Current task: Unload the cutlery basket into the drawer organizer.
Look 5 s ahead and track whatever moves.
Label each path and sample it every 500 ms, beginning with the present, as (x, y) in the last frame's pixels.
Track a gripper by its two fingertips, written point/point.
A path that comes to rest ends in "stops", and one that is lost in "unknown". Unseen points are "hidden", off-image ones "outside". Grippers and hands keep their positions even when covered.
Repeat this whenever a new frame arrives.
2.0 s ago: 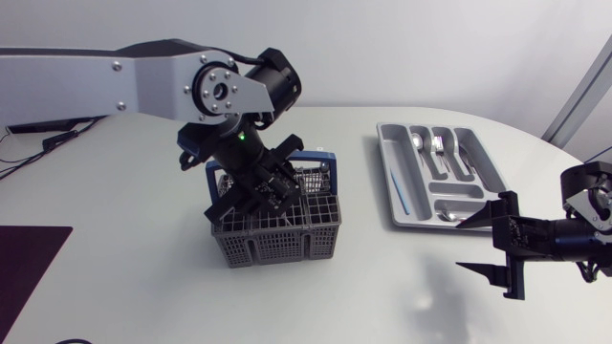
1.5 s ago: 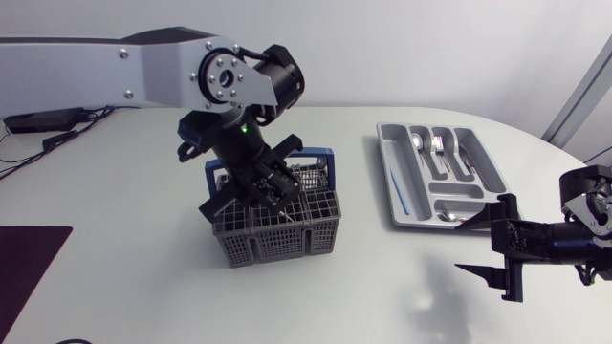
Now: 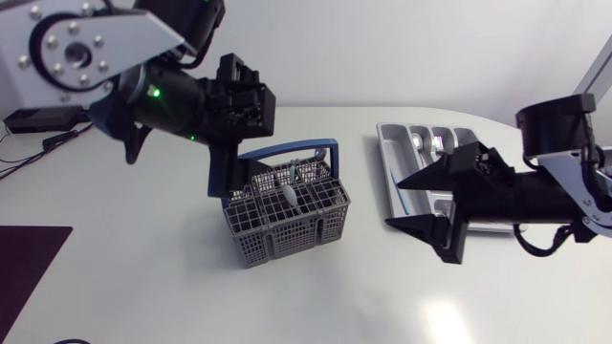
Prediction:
white plastic knife: (293, 203) (293, 203) (292, 203) (292, 203) (292, 202) (292, 186) (321, 164) (418, 172) (473, 191) (477, 209) (476, 216)
robot's left gripper: (273, 128)/(267, 182) (232, 134)/(243, 194) (219, 145)/(233, 203) (218, 149)/(232, 207) (218, 155)/(231, 212) (218, 158)/(231, 216) (223, 168)/(235, 226) (223, 182)/(233, 240) (220, 192)/(229, 251) (222, 199)/(231, 259) (220, 206)/(230, 264)
robot's right gripper: (384, 225)/(397, 188) (299, 202)/(319, 182) (283, 201)/(301, 188) (283, 199)/(290, 194) (283, 191)/(284, 191) (283, 172)/(283, 172) (304, 148)/(304, 148) (428, 145)/(428, 145) (469, 188)/(469, 188) (469, 203)/(471, 202) (452, 198)/(479, 179)

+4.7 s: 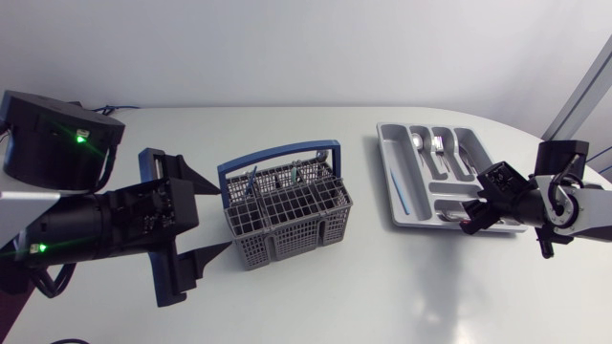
blue straw: (249, 188) (249, 188) (249, 188) (248, 188) (248, 187) (248, 187) (247, 192) (245, 199) hidden (270, 219) (276, 218)
metal spoon: (318, 167) (318, 167) (318, 167) (318, 167) (317, 166) (317, 166) (307, 162) (278, 161) (257, 168) (257, 168) (249, 172)
mint green spoon: (294, 177) (294, 177) (294, 177) (293, 177) (292, 176) (292, 176) (289, 174) (286, 171) hidden (276, 184) (273, 184)
robot's left gripper: (221, 199)/(231, 259) (223, 218)/(233, 271) (246, 237)/(250, 248) (249, 235)/(250, 237) (225, 198)/(226, 200) (211, 170)/(212, 171) (235, 185)/(236, 186) (270, 214)/(270, 215) (266, 206)/(267, 207) (237, 243)/(238, 244) (258, 260)/(258, 262)
robot's right gripper: (462, 207)/(478, 197) (430, 188)/(452, 171) (365, 186)/(367, 184) (333, 190)/(333, 190) (345, 174)/(345, 174) (350, 217)/(350, 217) (335, 208)/(335, 208) (328, 180)/(328, 180) (342, 162)/(342, 162) (344, 186)/(344, 186) (314, 172)/(314, 172)

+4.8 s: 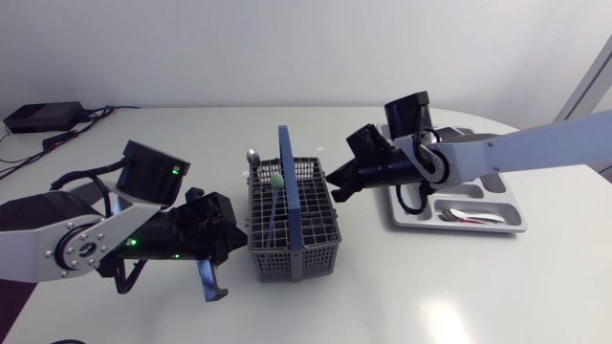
grey cutlery basket with blue handle: (293, 214) (289, 210) (289, 210) (289, 210) (289, 210) (288, 209) (288, 207) (287, 205) stops
blue straw: (273, 219) (281, 216) (281, 216) (281, 216) (281, 216) (294, 210) (306, 204) (318, 198) stops
metal spoon: (257, 168) (236, 178) (236, 178) (236, 178) (236, 178) (235, 191) (234, 205) (232, 219) (232, 217) stops
robot's left gripper: (250, 251)/(250, 252) (268, 263)/(268, 264) (195, 180)/(196, 181) (216, 187)/(217, 188) (238, 174)/(238, 175) (241, 180)/(242, 181) (232, 214)/(232, 215) (228, 218)/(229, 219) (231, 218)/(231, 219) (229, 213)/(229, 214) (192, 192)/(203, 205)
robot's right gripper: (326, 180)/(326, 180) (311, 153)/(311, 153) (362, 185)/(362, 185) (350, 225)/(350, 225) (341, 238)/(341, 238) (347, 211)/(347, 211) (346, 187)/(346, 187) (341, 183)/(341, 183) (343, 182)/(343, 182) (344, 182)/(344, 182) (371, 172)/(388, 159)

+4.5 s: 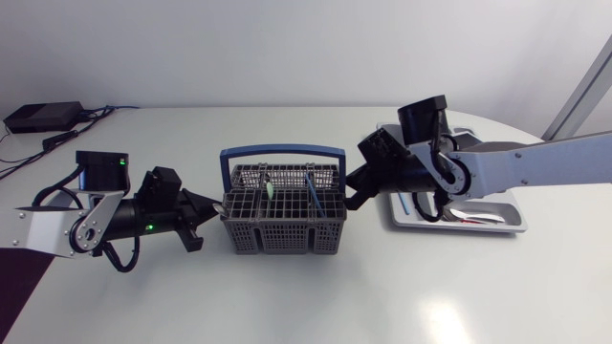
blue straw: (315, 195) (315, 195) (315, 195) (315, 195) (315, 195) (315, 193) (320, 188) (327, 164) (390, 143) (408, 147) (411, 158)
robot's left gripper: (229, 213)/(229, 214) (192, 192)/(203, 205) (184, 203)/(200, 229) (181, 199)/(201, 232) (181, 198)/(202, 233) (181, 196)/(203, 231) (181, 196)/(203, 232) (182, 197)/(203, 232) (181, 195)/(202, 232) (192, 197)/(207, 244) (214, 196)/(214, 245)
robot's right gripper: (344, 182)/(344, 182) (371, 172)/(388, 159) (318, 211)/(337, 188) (304, 203)/(321, 183) (309, 203)/(315, 196) (313, 197)/(313, 197) (314, 187)/(315, 186) (317, 157)/(317, 156) (373, 135)/(374, 134) (425, 133)/(426, 133) (411, 144)/(411, 144)

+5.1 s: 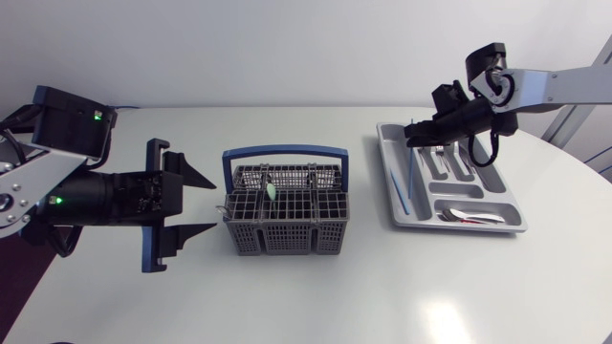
blue straw: (411, 161) (406, 170) (402, 179) (398, 187) stops
metal spoon: (231, 216) (231, 216) (231, 216) (231, 216) (231, 216) (232, 217) (232, 216) (232, 213) (230, 209) (223, 200) (216, 187)
robot's left gripper: (216, 195)/(215, 239) (220, 203)/(215, 227) (225, 202)/(218, 223) (217, 209)/(210, 224) (222, 212)/(214, 226) (227, 216)/(223, 224) (227, 215)/(225, 218) (227, 210)/(225, 213) (219, 204)/(217, 207) (208, 191)/(207, 194) (197, 174)/(196, 178)
robot's right gripper: (408, 147)/(409, 147) (394, 160)/(398, 160) (384, 165)/(409, 165) (380, 173)/(409, 170) (379, 179)/(407, 174) (379, 182)/(407, 178) (379, 187)/(408, 182) (377, 187)/(406, 181) (374, 190)/(403, 182) (377, 192)/(409, 181) (370, 199)/(408, 174)

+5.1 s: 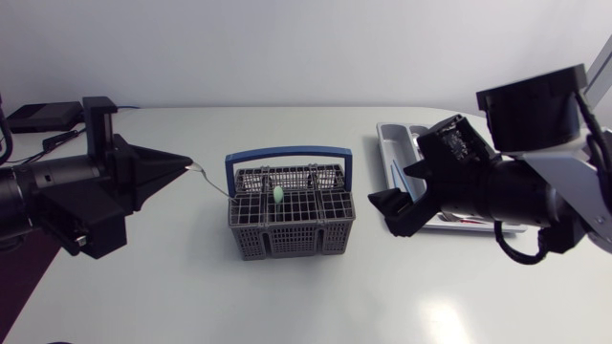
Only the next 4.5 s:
metal spoon: (215, 184) (259, 174) (303, 163) (317, 175) (319, 181) (320, 180) (332, 186) (371, 194) (429, 198) (462, 201)
robot's left gripper: (194, 171)/(194, 174) (227, 163)/(228, 168) (275, 152)/(277, 156) (288, 167)/(290, 170) (291, 170)/(292, 173) (291, 171)/(293, 174) (290, 150)/(308, 175) (242, 106)/(271, 146) (237, 163)/(264, 198) (259, 184)/(290, 210)
robot's right gripper: (367, 201)/(406, 173) (345, 207)/(390, 164) (323, 208)/(363, 161) (306, 201)/(330, 169) (310, 195)/(323, 175) (317, 182)/(319, 178) (323, 188)/(324, 187) (383, 197)/(384, 196) (426, 205)/(427, 204) (458, 208)/(458, 207)

